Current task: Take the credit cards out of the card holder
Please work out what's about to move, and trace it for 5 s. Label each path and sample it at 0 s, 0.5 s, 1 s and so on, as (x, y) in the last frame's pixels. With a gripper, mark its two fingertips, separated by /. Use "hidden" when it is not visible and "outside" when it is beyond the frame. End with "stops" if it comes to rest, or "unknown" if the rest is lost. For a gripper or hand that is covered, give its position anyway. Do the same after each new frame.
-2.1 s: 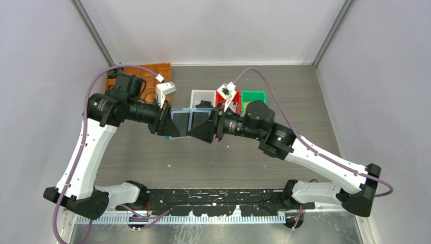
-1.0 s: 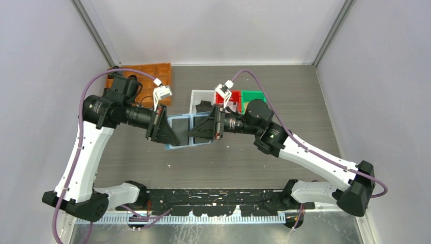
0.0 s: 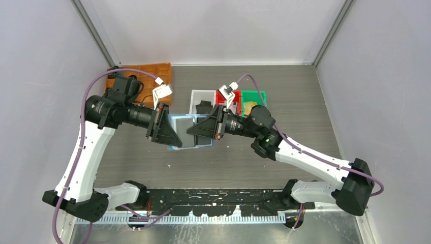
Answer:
blue card holder: (191, 131) (191, 126) (191, 125) (190, 124) (190, 125) (186, 129) (182, 130) (182, 131) (182, 129) (182, 124) (181, 107)
dark credit card: (185, 132) (186, 127) (189, 125) (189, 125) (203, 124) (225, 87) (206, 104) (203, 105) (203, 108) stops
dark credit card: (204, 131) (206, 124) (207, 123) (205, 122) (205, 123) (197, 128) (194, 129) (194, 129) (195, 129) (196, 121) (195, 102)
robot's left gripper: (183, 141)/(183, 144) (182, 135)/(182, 136) (182, 135)/(182, 136) (181, 135)/(181, 136) (181, 136)/(181, 137) (176, 138)/(177, 139) (173, 139)/(174, 141) (173, 140)/(173, 142) (173, 140)/(174, 142) (175, 136)/(176, 137) (177, 119)/(178, 120)
robot's right gripper: (187, 130)/(187, 130) (192, 131)/(192, 130) (196, 129)/(196, 129) (193, 129)/(192, 128) (206, 126)/(206, 126) (226, 90)/(226, 90) (207, 107)/(208, 107) (202, 105)/(202, 105) (203, 103)/(207, 104) (209, 91)/(218, 91) (219, 121)/(225, 125)

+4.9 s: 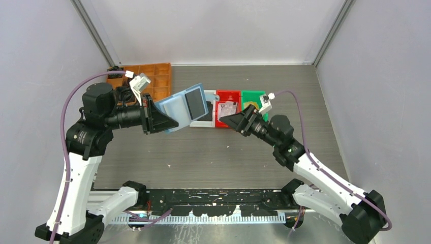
blue card holder: (181, 108) (182, 98) (182, 96) (186, 105) (189, 131) (192, 151) (190, 150) (192, 143) (195, 134) (198, 135) (202, 145)
dark credit card: (195, 103) (195, 90) (195, 88) (195, 96) (190, 122) (189, 141) (187, 140) (187, 132) (188, 124) (188, 127) (189, 140)
robot's left gripper: (178, 121)/(178, 122) (180, 112)/(181, 112) (180, 110)/(181, 111) (174, 114)/(181, 122) (171, 124)/(177, 142) (179, 133)/(183, 144) (183, 141)/(183, 145) (184, 136)/(184, 136) (183, 128)/(183, 129) (183, 129)/(183, 136) (183, 132)/(184, 139)
robot's right gripper: (220, 118)/(226, 122) (201, 112)/(203, 115) (198, 102)/(195, 102) (192, 101)/(192, 101) (193, 128)/(193, 127) (194, 145)/(194, 144) (191, 146)/(192, 145) (187, 141)/(189, 138) (194, 134)/(193, 131) (196, 133)/(196, 133) (201, 144)/(201, 144)

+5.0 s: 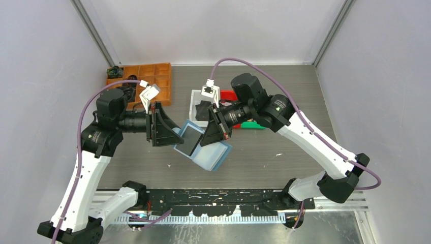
blue card holder: (202, 146) (200, 148) (197, 150) (195, 148) (194, 135) (194, 124) (195, 117) (194, 122) (193, 128) stops
dark credit card: (189, 141) (186, 144) (184, 146) (182, 146) (185, 134) (186, 124) (187, 118) (186, 121) (185, 126) (188, 128) (192, 129)
robot's left gripper: (183, 132)/(184, 140) (185, 141)/(185, 147) (185, 149)/(185, 151) (186, 148)/(186, 149) (187, 135)/(188, 136) (190, 123)/(190, 123) (191, 119)/(191, 119) (190, 123)/(190, 124) (189, 129)/(189, 129) stops
robot's right gripper: (201, 144)/(201, 143) (197, 147)/(198, 146) (194, 150)/(194, 149) (195, 133)/(200, 128) (208, 114)/(213, 114) (197, 120)/(201, 122) (192, 121)/(194, 123) (190, 125)/(191, 126) (190, 129)/(190, 129) (194, 131)/(194, 131) (196, 132)/(196, 133)

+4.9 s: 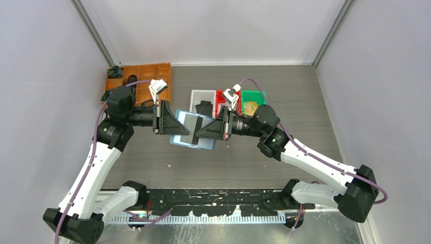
blue card holder: (194, 129) (193, 129) (191, 127) (186, 133) (183, 142) (183, 142) (183, 141) (184, 140) (185, 136) (185, 135) (187, 162)
dark credit card: (191, 129) (194, 129) (210, 123) (221, 108) (207, 105) (206, 107) (205, 109) stops
gold credit card: hidden hidden hidden (198, 135) (193, 143) (193, 143) (193, 143) (194, 141) (195, 137) (197, 136) (195, 158)
robot's left gripper: (189, 131)/(189, 131) (188, 130)/(188, 130) (186, 129)/(186, 130) (178, 136)/(178, 138) (175, 144)/(175, 145) (175, 144)/(175, 145) (175, 144)/(175, 145) (175, 142)/(175, 143) (176, 138)/(176, 139) (177, 131)/(176, 143) (176, 132)/(178, 151)
robot's right gripper: (196, 132)/(196, 133) (193, 126)/(193, 127) (213, 123)/(213, 123) (223, 106)/(223, 106) (203, 105)/(203, 105) (201, 105)/(202, 105) (202, 101)/(210, 100) (208, 108)/(214, 103) (209, 140)/(207, 134) (202, 141)/(202, 140) (200, 160)/(200, 160)

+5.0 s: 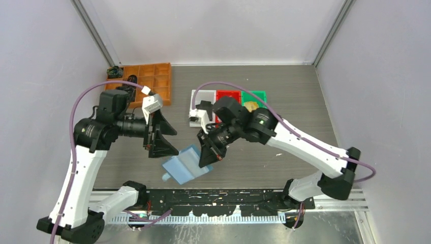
blue card holder: (187, 164) (188, 162) (184, 160) (179, 158) (180, 153) (179, 153) (179, 152) (178, 151) (179, 151) (181, 152) (183, 154)
gold credit card: (195, 160) (194, 159) (191, 156) (188, 154) (188, 149) (188, 150) (188, 149) (188, 147) (188, 147) (189, 150) (190, 152)
robot's left gripper: (177, 134)/(179, 152) (180, 150)/(180, 165) (182, 158)/(182, 164) (182, 158)/(182, 159) (182, 157)/(182, 158) (180, 157)/(179, 158) (180, 157)/(179, 158) (180, 156)/(179, 158) (179, 156)/(179, 157) (179, 153)/(179, 155) (179, 142)/(176, 167)
robot's right gripper: (201, 164)/(201, 163) (201, 162)/(201, 161) (196, 159)/(196, 159) (199, 161)/(199, 158) (191, 154)/(192, 151) (198, 144)/(202, 133) (194, 147)/(196, 140) (193, 145)/(193, 143) (191, 143)/(192, 142) (188, 150)/(188, 148) (191, 153)/(191, 151)

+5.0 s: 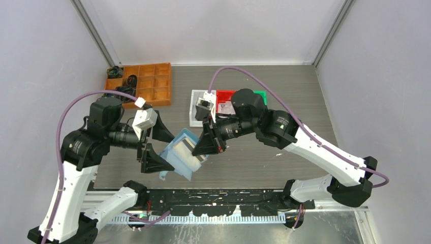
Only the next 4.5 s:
blue card holder: (183, 154) (192, 154) (192, 154) (188, 156) (185, 159) (176, 162) (173, 158) (178, 153) (184, 155) (189, 171)
gold credit card: (190, 152) (198, 151) (198, 152) (195, 151) (191, 156) (183, 159) (180, 153) (182, 147) (183, 149) (182, 167)
robot's left gripper: (178, 142)/(175, 167) (178, 129)/(181, 147) (180, 130)/(184, 142) (179, 140)/(180, 157) (179, 146)/(178, 160) (181, 151)/(179, 162) (181, 154)/(181, 155) (185, 139)/(185, 140) (181, 141)/(180, 157) (181, 154)/(180, 165)
robot's right gripper: (193, 152)/(193, 151) (202, 151)/(202, 149) (201, 151)/(202, 149) (198, 149)/(199, 148) (195, 156)/(195, 154) (184, 161)/(184, 159) (186, 164)/(189, 154) (186, 145)/(186, 141) (189, 154)/(189, 153) (189, 170)/(190, 169)

